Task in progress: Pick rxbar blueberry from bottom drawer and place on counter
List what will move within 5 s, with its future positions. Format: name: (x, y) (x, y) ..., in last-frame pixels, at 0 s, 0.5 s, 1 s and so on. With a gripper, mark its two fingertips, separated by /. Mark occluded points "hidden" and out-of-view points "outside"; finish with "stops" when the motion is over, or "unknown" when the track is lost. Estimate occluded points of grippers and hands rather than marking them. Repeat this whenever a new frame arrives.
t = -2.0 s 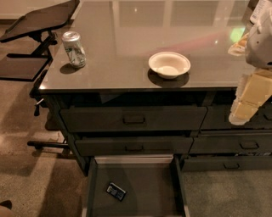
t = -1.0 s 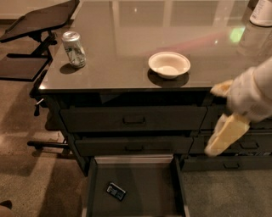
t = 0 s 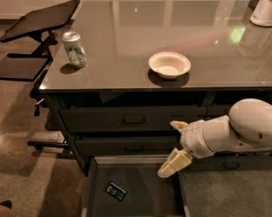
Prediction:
robot gripper: (161, 175)/(171, 123) (160, 175)/(170, 124) (154, 181)/(165, 132) (146, 189)/(158, 145) (136, 199)/(150, 159) (128, 203)/(143, 165) (126, 204)/(141, 167) (123, 204)/(136, 168) (120, 203)/(131, 169) (115, 207)/(127, 172) (110, 208)/(122, 174)

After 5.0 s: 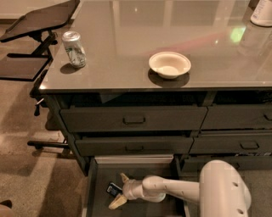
dark blue snack bar: (116, 192) (116, 192) (116, 192) (116, 191) (117, 191) (117, 190) (119, 189) (120, 189) (120, 189) (119, 187) (119, 181)
dark gray drawer with snacks: (239, 144) (239, 144) (239, 144) (239, 144) (239, 144) (239, 144) (239, 144) (239, 145) (241, 150) (242, 158) (242, 161)
robot gripper: (110, 208)/(122, 174) (108, 206)/(119, 173) (108, 206)/(119, 174) (109, 204)/(120, 176) (110, 199)/(117, 180) (112, 194)/(115, 184) (112, 192)/(114, 186) (114, 191)/(115, 186) (115, 190)/(116, 186) (114, 187)/(115, 184) (114, 180)/(114, 177)

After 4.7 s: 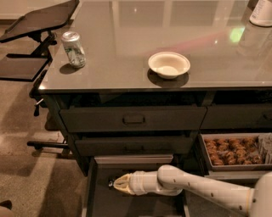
dark blue snack bar: (119, 186) (119, 178) (119, 164) (122, 147) (123, 138) (123, 129) (118, 114) (113, 93) (112, 80) (113, 69) (113, 59)
dark gray drawer with snacks: (242, 161) (242, 161) (242, 161) (242, 159) (240, 151) (239, 144) stops
robot gripper: (114, 186)/(114, 183) (114, 177)/(114, 175) (115, 163)/(115, 160) (118, 147)/(118, 143) (119, 138)/(119, 134) (118, 129)/(118, 125) (113, 113)/(113, 108) (107, 91)/(108, 87) (106, 77)/(107, 72) (106, 65)/(108, 61) (105, 53)/(108, 49)

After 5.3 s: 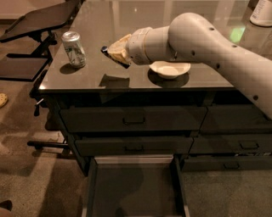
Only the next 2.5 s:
dark blue snack bar: (116, 57) (120, 59) (122, 63) (122, 65) (120, 69) (119, 72)
robot gripper: (108, 52)/(110, 48) (111, 54)/(114, 50) (114, 58)/(117, 54) (113, 61)/(117, 56) (109, 72)/(124, 48) (105, 82)/(131, 39)

